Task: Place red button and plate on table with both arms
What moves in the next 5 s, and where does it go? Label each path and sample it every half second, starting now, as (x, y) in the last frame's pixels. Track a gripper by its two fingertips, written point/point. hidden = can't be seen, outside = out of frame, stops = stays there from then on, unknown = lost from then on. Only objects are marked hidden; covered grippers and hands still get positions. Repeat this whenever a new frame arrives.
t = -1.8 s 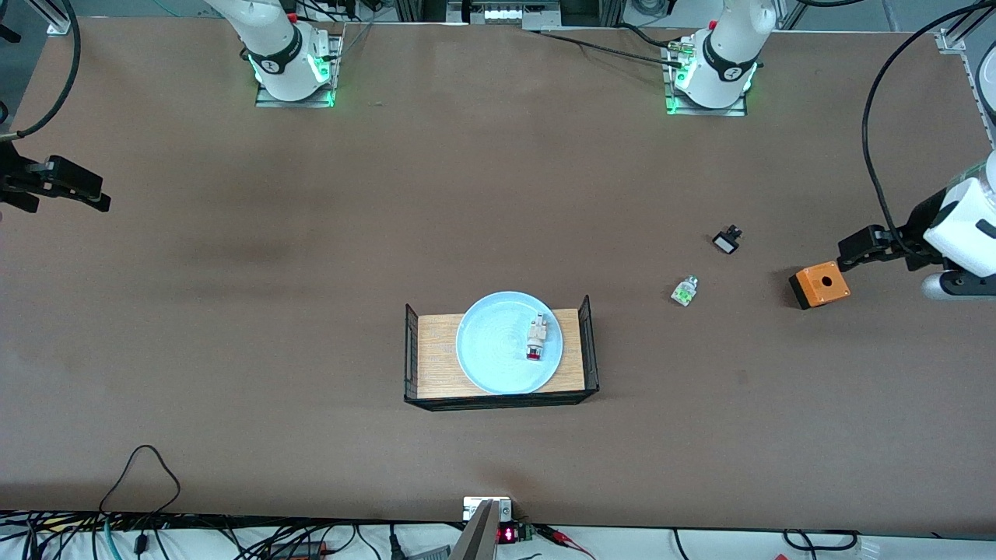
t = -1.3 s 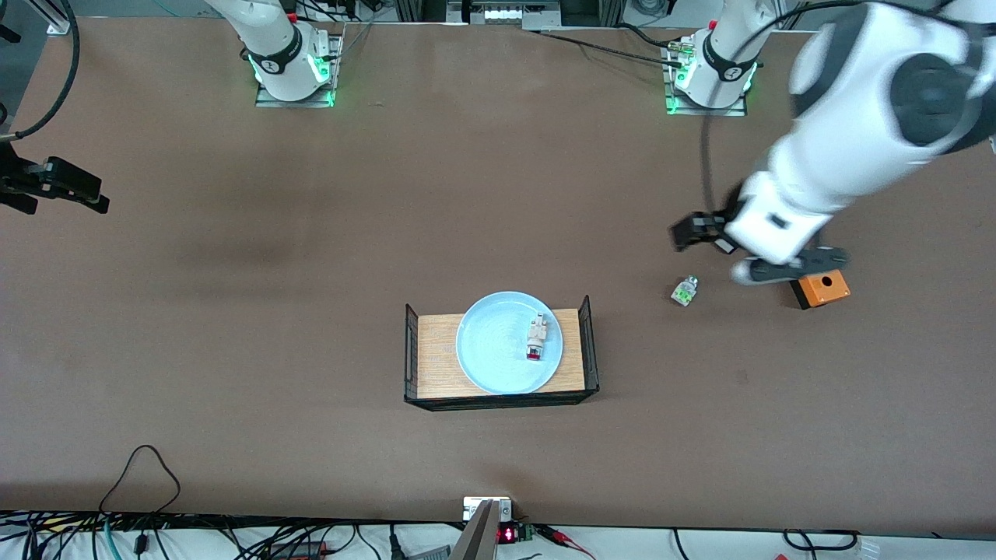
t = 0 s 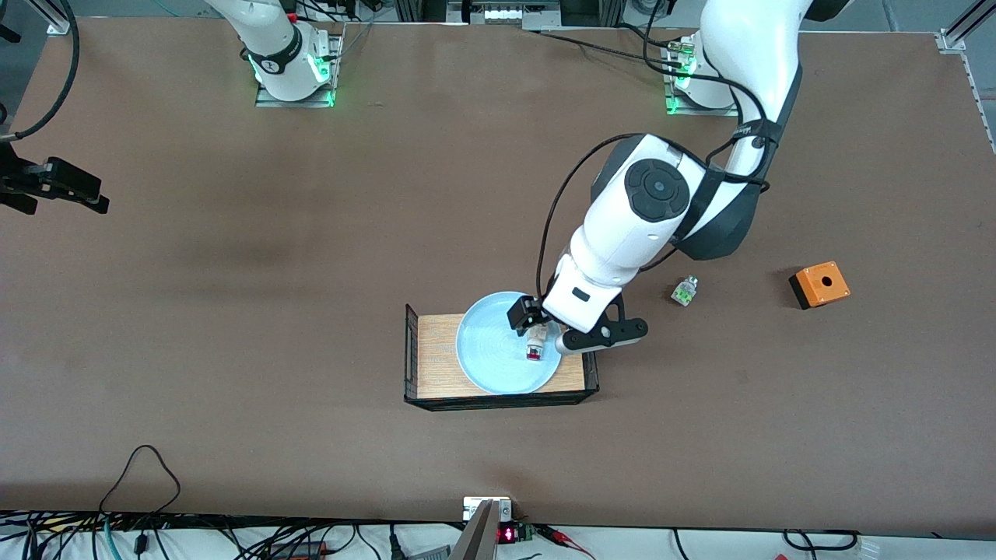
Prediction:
robot's left gripper: (518, 332)/(567, 323) (516, 349)/(564, 341) (508, 345)/(555, 338) (507, 345)/(555, 339) (512, 346)/(550, 340) (515, 347)/(546, 341) (519, 348)/(550, 343) (520, 345)/(550, 341) (518, 338)/(548, 333) (523, 332)/(540, 329) (523, 328)/(540, 325)

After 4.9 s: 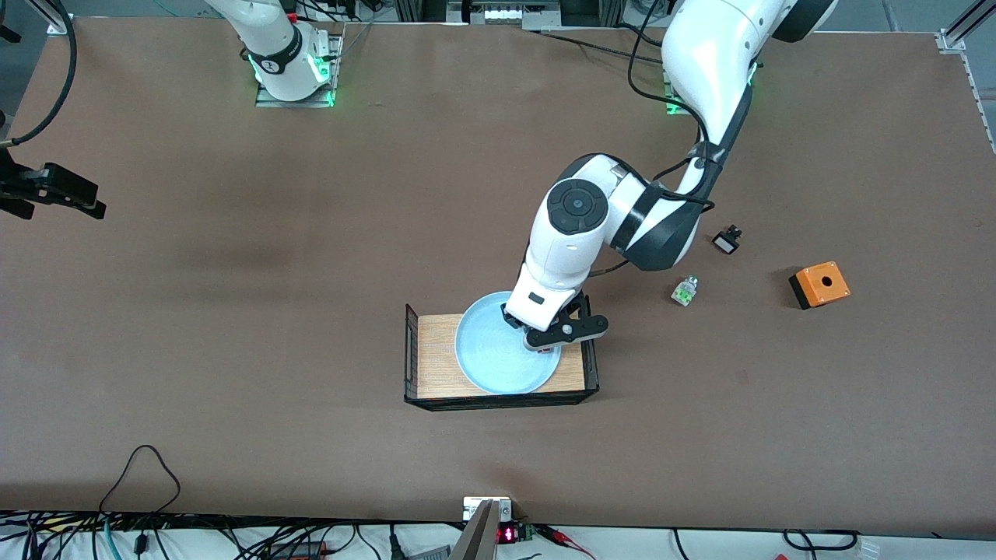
red push button with white body: (538, 331) (543, 328) (569, 330) (636, 336) (734, 352) (805, 354) (815, 333) (804, 318) (782, 321) (762, 314) (751, 307)
robot's left gripper: (524, 329)/(541, 326) (521, 324)/(538, 320) (550, 329)/(568, 323) (616, 328)/(634, 320) (715, 352)/(732, 343) (806, 345)/(825, 339) (829, 320)/(848, 320) (790, 307)/(807, 309) (771, 313)/(786, 314) (748, 307)/(763, 306) (736, 302)/(756, 302)
robot's right gripper: (34, 213)/(100, 213) (34, 213)/(101, 213) (36, 213)/(103, 213) (70, 216)/(130, 212) (107, 216)/(166, 206) (173, 245)/(232, 231) (211, 253)/(275, 239) (294, 237)/(352, 246) (324, 224)/(374, 249) (361, 237)/(406, 264) (405, 259)/(446, 285)

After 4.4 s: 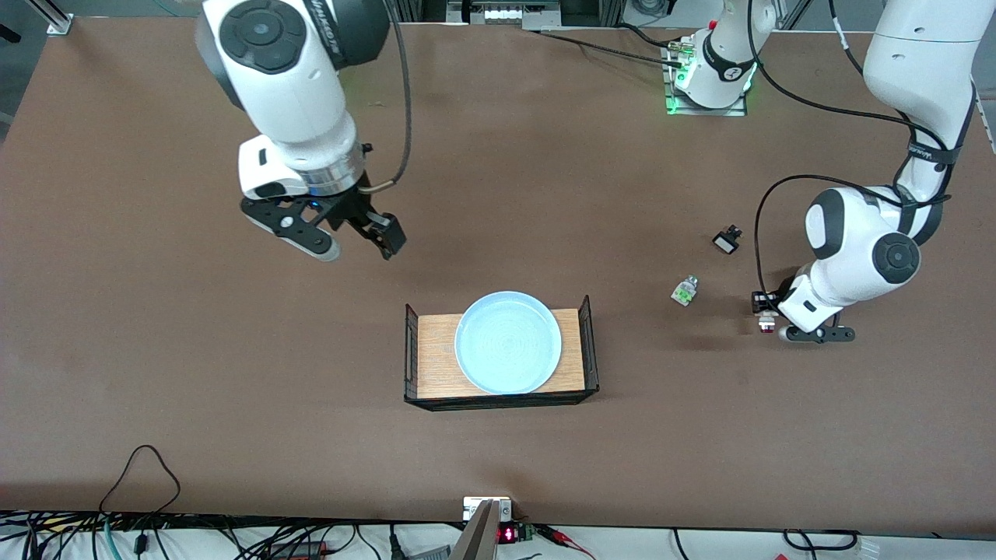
red push button with white body: (766, 316) (752, 308) stops
light blue plate: (509, 342) (509, 342) (509, 342) (509, 342) (509, 342) (509, 342) (508, 342) (505, 342) (500, 339) (495, 332) (495, 317)
robot's left gripper: (753, 308)/(768, 308) (740, 303)/(755, 302) (737, 294)/(777, 296) (779, 282)/(827, 286) (828, 275)/(886, 281) (840, 266)/(902, 272) (829, 264)/(889, 268) (828, 265)/(888, 268) (834, 264)/(895, 268) (847, 247)/(910, 246) (843, 244)/(906, 242)
robot's right gripper: (340, 228)/(387, 255) (396, 255)/(439, 282) (421, 273)/(461, 301) (438, 297)/(477, 324) (440, 305)/(475, 330) (443, 308)/(474, 329) (450, 313)/(470, 327) (459, 317)/(465, 321) (458, 315)/(459, 316) (451, 303)/(452, 304) (451, 284)/(452, 285)

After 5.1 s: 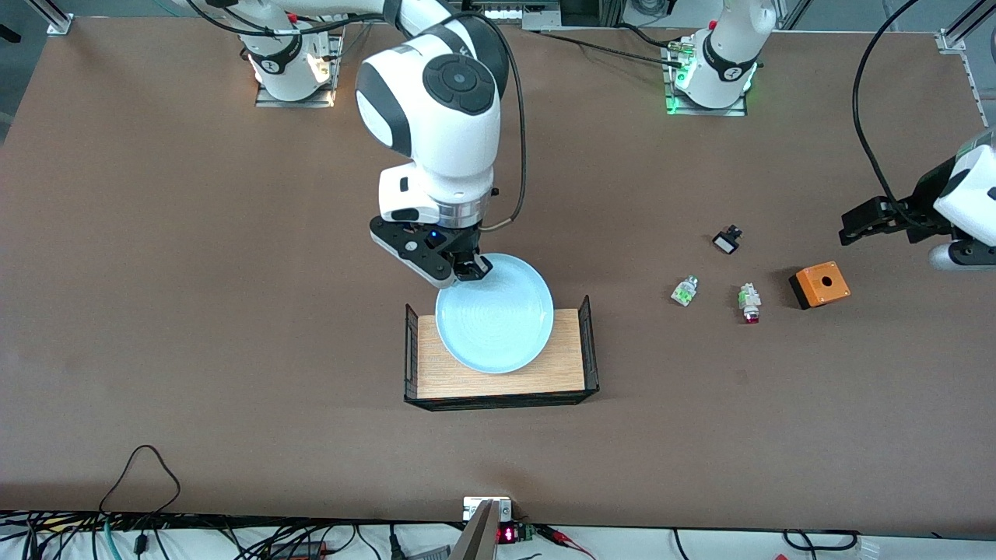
light blue plate: (495, 313) (470, 276) (398, 268) (313, 265) (243, 264) (219, 269) (225, 278) (234, 284) (243, 289) (245, 289) (255, 296)
robot's right gripper: (448, 279)/(449, 280) (418, 247)/(420, 248) (343, 244)/(345, 245) (240, 261)/(242, 262) (164, 270)/(166, 270) (151, 275)/(153, 275) (161, 284)/(163, 284) (161, 284)/(163, 283) (185, 297)/(187, 297) (193, 292)/(194, 292) (202, 298)/(204, 298)

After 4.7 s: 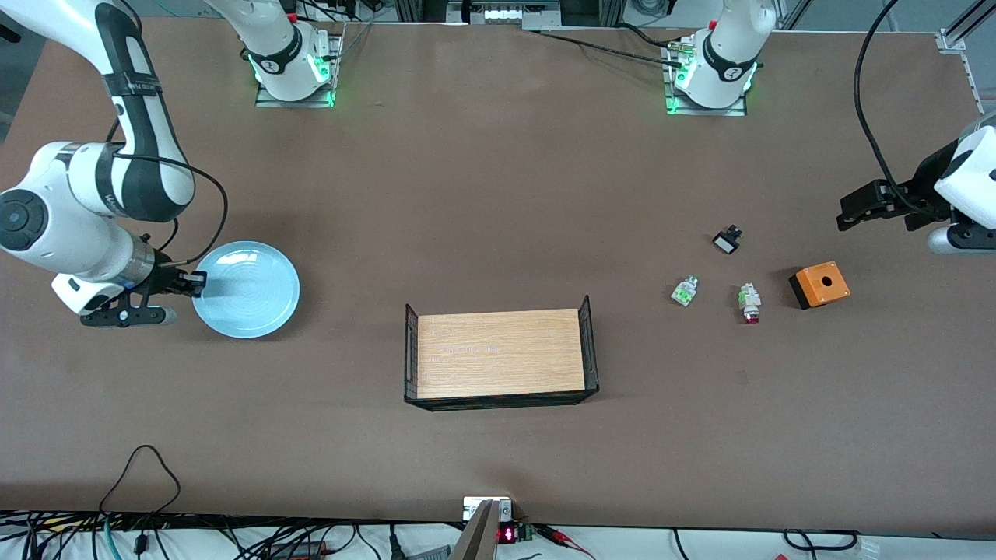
light blue plate: (246, 289) (259, 299) (272, 309) (283, 317) stops
robot's right gripper: (194, 292)/(196, 292) (208, 301)/(210, 301) (230, 316)/(231, 316) (240, 324)/(243, 324) (228, 328)/(257, 325) (221, 332)/(264, 325) (177, 309)/(230, 298) (118, 249)/(177, 240) (80, 204)/(142, 201) (77, 183)/(138, 186) (66, 180)/(130, 183)

